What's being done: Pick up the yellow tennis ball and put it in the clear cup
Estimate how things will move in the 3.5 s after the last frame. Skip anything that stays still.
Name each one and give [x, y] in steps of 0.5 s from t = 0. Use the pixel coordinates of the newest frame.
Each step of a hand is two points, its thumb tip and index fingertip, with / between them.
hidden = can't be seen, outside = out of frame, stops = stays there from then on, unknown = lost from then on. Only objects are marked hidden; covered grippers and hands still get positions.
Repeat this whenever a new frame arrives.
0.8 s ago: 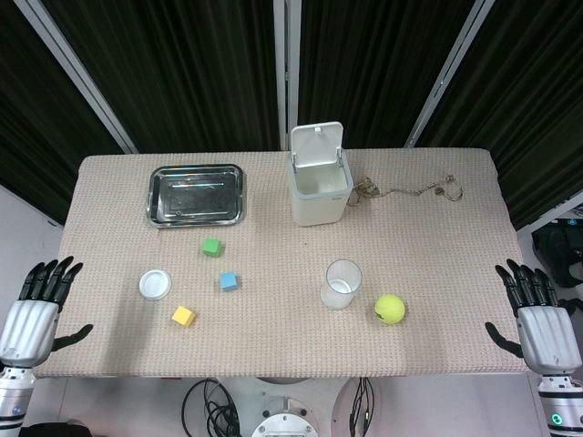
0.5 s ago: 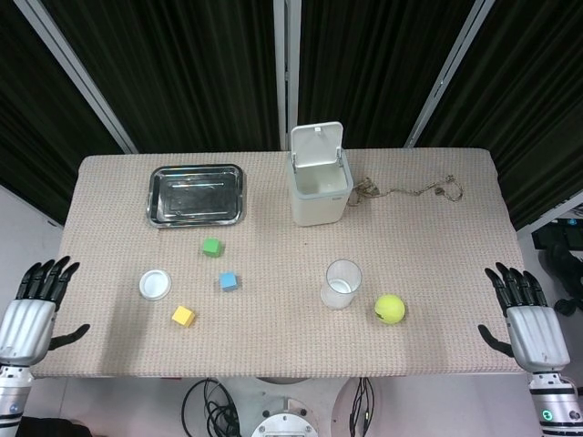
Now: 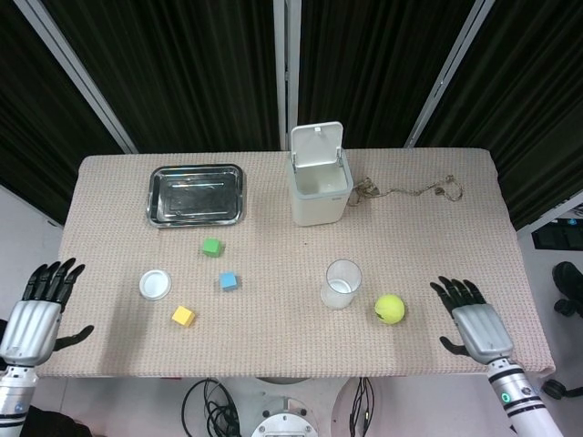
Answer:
yellow tennis ball: [390, 309] [390, 309] [391, 314] [394, 274] [365, 269] [340, 274] [338, 284] [339, 291]
right robot hand: [441, 338]/[431, 283] [401, 334]/[382, 285] [394, 330]/[379, 299] [392, 292]/[382, 257] [366, 287]/[352, 253] [346, 293]/[323, 246] [390, 302]/[375, 246] [424, 308]/[416, 250]

